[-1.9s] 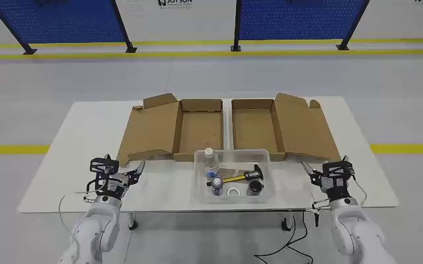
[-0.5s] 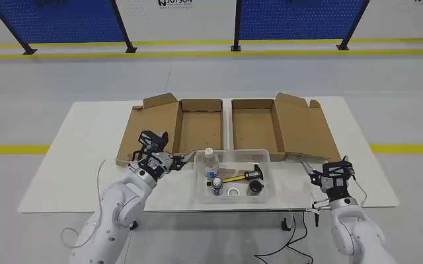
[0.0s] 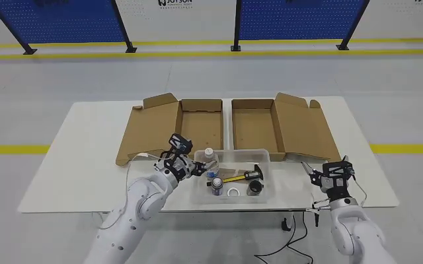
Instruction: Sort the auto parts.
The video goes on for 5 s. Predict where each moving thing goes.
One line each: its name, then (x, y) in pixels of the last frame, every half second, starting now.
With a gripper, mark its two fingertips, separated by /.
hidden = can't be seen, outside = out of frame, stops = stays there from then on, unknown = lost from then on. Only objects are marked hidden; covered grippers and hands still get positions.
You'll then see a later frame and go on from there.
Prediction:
clear plastic bottle with white cap: (211, 164) (211, 164) (211, 165) (211, 165) (212, 163) (214, 161) (214, 161) (213, 159) (213, 157) (210, 155) (204, 142)
left gripper: (191, 146)/(216, 161) (200, 152)/(223, 166) (204, 154)/(226, 168) (204, 154)/(225, 167) (204, 153)/(224, 163) (207, 153)/(222, 161) (208, 153)/(222, 161) (205, 150)/(221, 160) (203, 147)/(221, 160) (198, 145)/(218, 158) (193, 133)/(213, 144)

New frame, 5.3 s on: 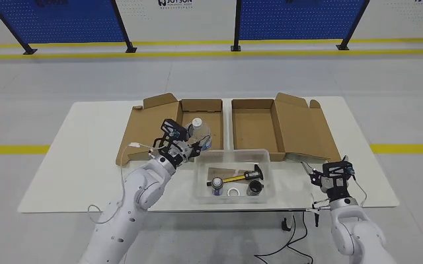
clear plastic bottle with white cap: (201, 135) (195, 132) (190, 129) (187, 131) (185, 135) stops
left gripper: (190, 126)/(210, 136) (186, 125)/(203, 132) (183, 123)/(197, 128) (179, 123)/(197, 129) (174, 124)/(199, 132) (169, 118)/(197, 127) (192, 149)/(217, 166) (204, 164)/(226, 181) (210, 173)/(228, 187) (212, 176)/(225, 186) (213, 177)/(224, 185)

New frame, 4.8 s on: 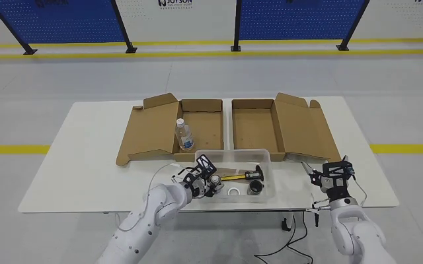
small blue spray can: (216, 185) (217, 184) (217, 183) (221, 179) (224, 173) (220, 166) (215, 147) (213, 135) (212, 133) (213, 138) (214, 141)
left gripper: (212, 177)/(223, 185) (213, 177)/(225, 184) (214, 176)/(225, 183) (218, 171)/(229, 180) (220, 163)/(232, 174) (216, 156)/(228, 167) (211, 138)/(223, 147) (208, 127)/(222, 134) (207, 126)/(219, 132) (209, 132)/(220, 136) (209, 134)/(225, 140)

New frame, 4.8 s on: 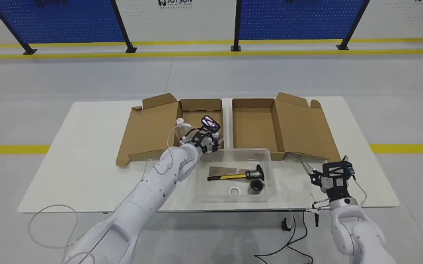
left gripper: (211, 135)/(223, 139) (206, 133)/(229, 142) (207, 134)/(234, 148) (207, 141)/(235, 159) (203, 156)/(228, 174) (217, 155)/(241, 173) (242, 155)/(263, 174) (247, 162)/(263, 180) (252, 169)/(264, 185) stops

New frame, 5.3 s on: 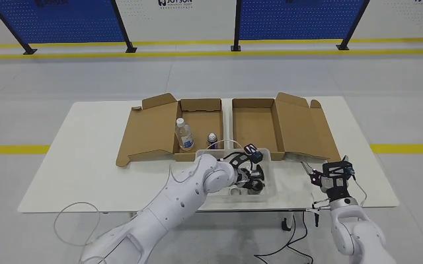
round jar with black top: (256, 187) (255, 187) (256, 186) (259, 184) (260, 181) (256, 175) (246, 169) (236, 165) (227, 160) (209, 145) (204, 141)
left gripper: (253, 174)/(261, 189) (254, 177)/(260, 190) (256, 179)/(261, 189) (257, 176)/(263, 186) (257, 172)/(264, 183) (253, 166)/(260, 177) (243, 161)/(251, 173) (233, 156)/(241, 169) (223, 152)/(232, 164) (203, 139)/(215, 147) (198, 135)/(210, 142)

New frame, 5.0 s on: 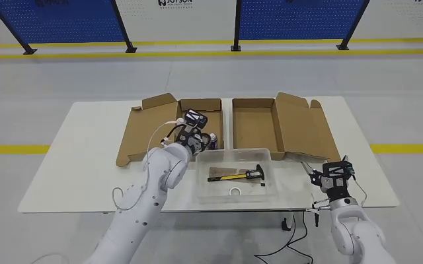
left gripper: (198, 135)/(210, 142) (197, 136)/(209, 142) (196, 137)/(208, 143) (195, 137)/(207, 143) (193, 137)/(210, 144) (192, 137)/(213, 145) (194, 137)/(222, 147) (176, 148)/(210, 154) (139, 158)/(179, 162) stops
right gripper: (301, 162)/(346, 156) (301, 162)/(346, 156) (301, 162)/(346, 156) (301, 162)/(346, 156) (301, 162)/(346, 156) (301, 162)/(346, 156) (301, 162)/(346, 156) (301, 162)/(346, 156) (301, 162)/(346, 156) (301, 162)/(346, 156) (288, 159)/(330, 145)

